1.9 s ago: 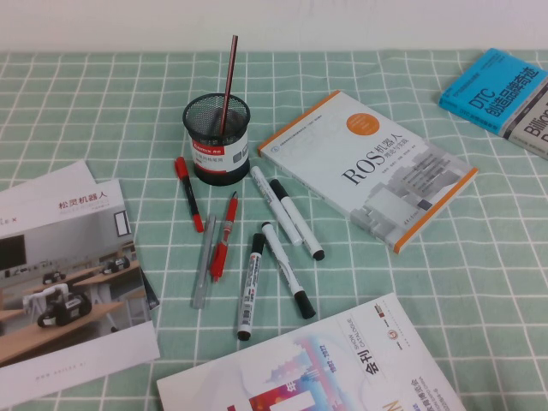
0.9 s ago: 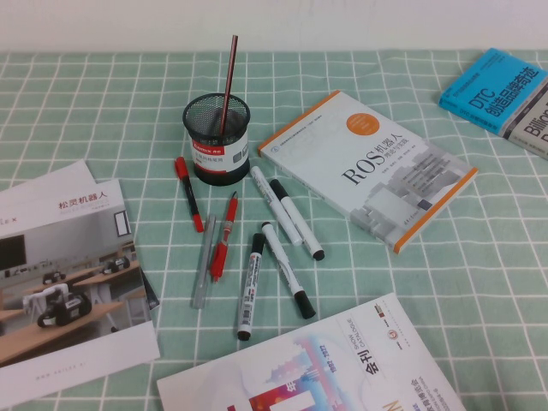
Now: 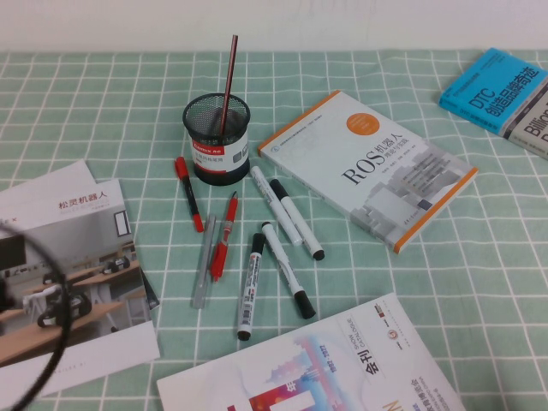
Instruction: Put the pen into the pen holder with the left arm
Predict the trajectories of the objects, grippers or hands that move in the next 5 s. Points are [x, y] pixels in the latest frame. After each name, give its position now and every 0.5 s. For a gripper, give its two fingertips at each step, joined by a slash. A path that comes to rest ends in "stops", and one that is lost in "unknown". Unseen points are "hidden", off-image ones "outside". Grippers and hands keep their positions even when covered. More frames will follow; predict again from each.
red and black pen: [189, 194] [189, 194] [189, 194] [189, 194] [189, 194] [189, 194] [189, 194] [189, 194] [188, 195] [184, 200] [173, 184]
robot's left gripper: outside [152, 217]/[152, 217] [190, 193]/[190, 193] [200, 200]/[200, 200] [201, 175]/[202, 175] [196, 193]/[213, 193] [181, 194]/[198, 193] [183, 211]/[199, 210] [183, 208]/[197, 208] [184, 215]/[189, 215] [166, 215]/[170, 216]

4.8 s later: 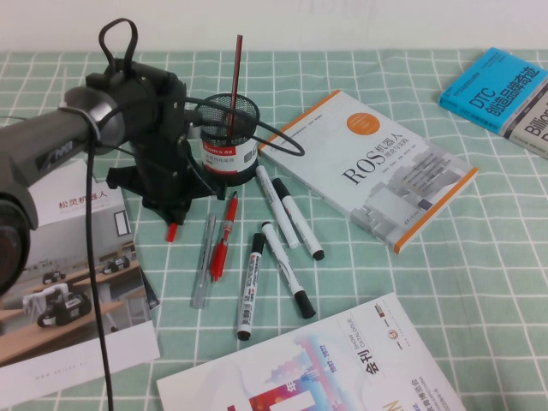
red and black pen: [181, 203] [160, 156] [173, 56] [192, 62] [212, 68] [213, 79] [230, 121] [231, 124] stops
dark red pencil: [233, 102] [233, 102] [233, 102] [233, 102] [233, 102] [233, 102] [245, 105] stops
robot's left gripper: [175, 219]/[179, 219] [152, 175]/[156, 176] [170, 88]/[174, 89] [194, 59]/[198, 59] [215, 93]/[219, 93] [213, 105]/[217, 105] [204, 106]/[222, 109] [180, 43]/[189, 45] [96, 55]/[97, 55] [13, 233]/[14, 233] [33, 329]/[33, 329]

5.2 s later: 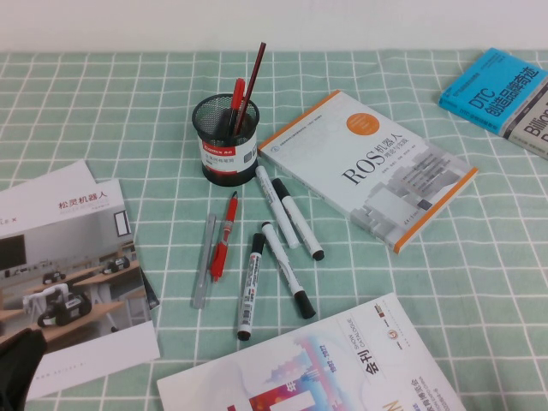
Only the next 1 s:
robot's left gripper: [34, 339]/[34, 339] outside outside

